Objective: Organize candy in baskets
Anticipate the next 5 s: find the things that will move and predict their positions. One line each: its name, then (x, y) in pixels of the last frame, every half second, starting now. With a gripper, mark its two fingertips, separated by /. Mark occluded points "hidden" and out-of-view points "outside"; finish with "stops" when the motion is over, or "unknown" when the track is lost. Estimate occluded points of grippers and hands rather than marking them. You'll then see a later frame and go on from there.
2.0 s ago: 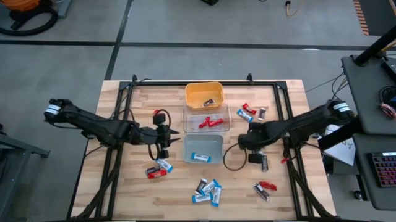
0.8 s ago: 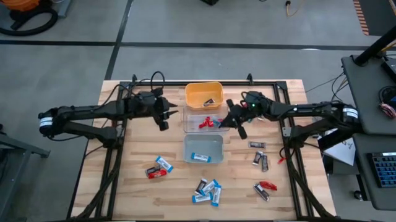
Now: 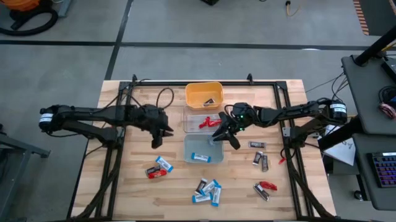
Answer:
blue and white candy bar: (214, 140) (205, 150) stops
dark brown candy bar: (153, 170) (153, 170) (153, 170) hidden hidden hidden (182, 142) (187, 137) (192, 132) (195, 130) (195, 128)
robot's left gripper: (172, 132)/(172, 135) (161, 153)/(162, 155) (153, 170)/(154, 174) (152, 165)/(155, 172) (153, 166)/(154, 171) (157, 165)/(157, 166) (179, 151)/(179, 151) (190, 133)/(190, 133) (196, 131)/(196, 132) stops
robot's right gripper: (213, 139)/(212, 136) (215, 146)/(213, 141) (213, 148)/(212, 143) (214, 152)/(212, 147) (214, 153)/(212, 148) (214, 153)/(212, 148) (206, 145)/(204, 140) (200, 137)/(199, 131) (195, 136)/(193, 126) (193, 131)/(192, 122) (193, 130)/(193, 128)

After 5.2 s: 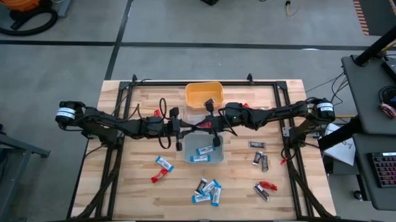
dark brown candy bar: (194, 128) (204, 113) (209, 102) (210, 99) (212, 97) (213, 97) (213, 97) (213, 97) (213, 97) hidden hidden
red candy bar: (158, 117) hidden (158, 117) (158, 117) hidden hidden hidden hidden (171, 108) (189, 117) (193, 117)
robot's left gripper: (196, 127)/(196, 129) (185, 113)/(186, 119) (173, 104)/(175, 108) (168, 107)/(170, 110) (158, 113)/(161, 116) (155, 115)/(161, 117) (155, 117)/(162, 120) (159, 117)/(159, 117) (173, 109)/(173, 110) (189, 118)/(190, 119) (193, 118)/(194, 119)
robot's right gripper: (194, 127)/(194, 126) (202, 112)/(201, 111) (210, 88)/(211, 87) (205, 89)/(207, 86) (208, 90)/(210, 85) (206, 101)/(207, 96) (205, 106)/(207, 101) (206, 108)/(207, 103) (200, 115)/(201, 109) (195, 113)/(195, 106) (195, 116)/(195, 109)

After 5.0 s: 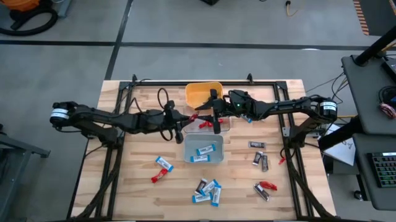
red candy bar: (193, 117) (194, 117) (198, 118) (212, 116) (216, 117) stops
blue and white candy bar: (164, 164) (164, 164) (164, 164) (164, 164) (164, 164) (164, 164) (164, 164) (165, 163) (167, 157) (168, 151) (173, 128)
robot's left gripper: (193, 118)/(194, 119) (194, 118)/(194, 119) (189, 117)/(191, 123) (178, 122)/(180, 128) (173, 136)/(174, 142) (168, 150)/(169, 157) (163, 158)/(163, 166) (163, 158)/(162, 167) (162, 160)/(162, 162) (166, 149)/(166, 151) (172, 123)/(173, 124)
robot's right gripper: (195, 116)/(195, 109) (196, 116)/(196, 116) (201, 112)/(201, 112) (213, 112)/(214, 110) (212, 113)/(214, 107) (212, 114)/(213, 107) (212, 115)/(213, 108) (211, 116)/(213, 110) (211, 116)/(213, 110) (211, 117)/(212, 110) (190, 124)/(190, 116)

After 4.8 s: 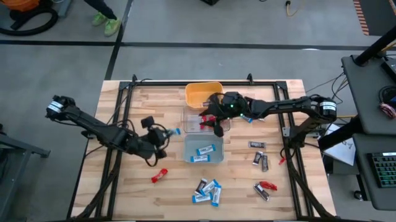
blue and white candy bar: (171, 133) (176, 122) (182, 121) (191, 122) (201, 129) (204, 142) (201, 147) stops
robot's left gripper: (171, 130)/(171, 132) (174, 120)/(176, 122) (181, 120)/(182, 122) (185, 124)/(186, 125) (189, 140)/(189, 142) (176, 157)/(176, 159) (168, 176)/(168, 178) (163, 182)/(163, 184) (161, 179)/(162, 183) (159, 175)/(160, 180) (155, 178)/(155, 183)
robot's right gripper: (199, 123)/(198, 116) (186, 122)/(186, 114) (182, 120)/(182, 114) (184, 120)/(184, 119) (199, 129)/(199, 129) (201, 142)/(201, 139) (203, 149)/(204, 142) (206, 166)/(207, 160) (216, 178)/(217, 172) (228, 168)/(230, 162) (238, 165)/(240, 160)

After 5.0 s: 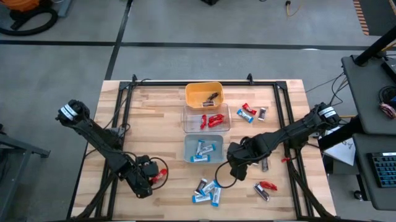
red candy bar: (159, 176) (159, 176) (159, 176) (160, 177) (165, 176) (172, 158) (177, 140) (182, 131) (182, 126) (186, 124) (191, 124)
robot's left gripper: (155, 178)/(155, 183) (157, 173)/(158, 181) (158, 174)/(159, 182) (158, 178)/(158, 179) (162, 179)/(162, 179) (172, 157)/(172, 157) (179, 138)/(179, 139) (185, 131)/(185, 131) (184, 124)/(185, 125) (190, 126)/(190, 127) (190, 125)/(190, 126)
robot's right gripper: (238, 165)/(240, 160) (236, 163)/(239, 157) (235, 162)/(237, 156) (231, 161)/(233, 155) (222, 160)/(223, 153) (199, 148)/(199, 141) (194, 135)/(194, 128) (187, 129)/(187, 120) (187, 125)/(188, 116) (186, 125)/(187, 117) (186, 124)/(186, 123)

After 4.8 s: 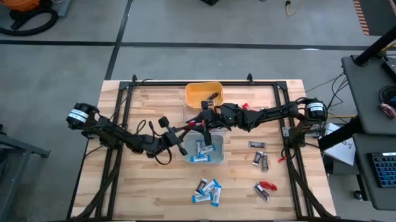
red candy bar: (190, 125) (195, 120) (212, 111) (213, 115) stops
robot's left gripper: (191, 126)/(191, 126) (187, 121)/(190, 125) (183, 112)/(188, 117) (186, 115)/(189, 121) (175, 115)/(178, 121) (174, 116)/(177, 122) (173, 116)/(176, 122) (173, 116)/(176, 122) (174, 116)/(177, 122) (174, 117)/(178, 123) (177, 119)/(180, 125)
robot's right gripper: (186, 125)/(186, 122) (188, 119)/(188, 118) (210, 108)/(210, 106) (211, 110)/(214, 104) (231, 115)/(234, 110) (248, 119)/(252, 115) (247, 119)/(252, 115) (245, 119)/(250, 116) (247, 118)/(248, 117) (247, 111)/(247, 111) (247, 108)/(247, 108)

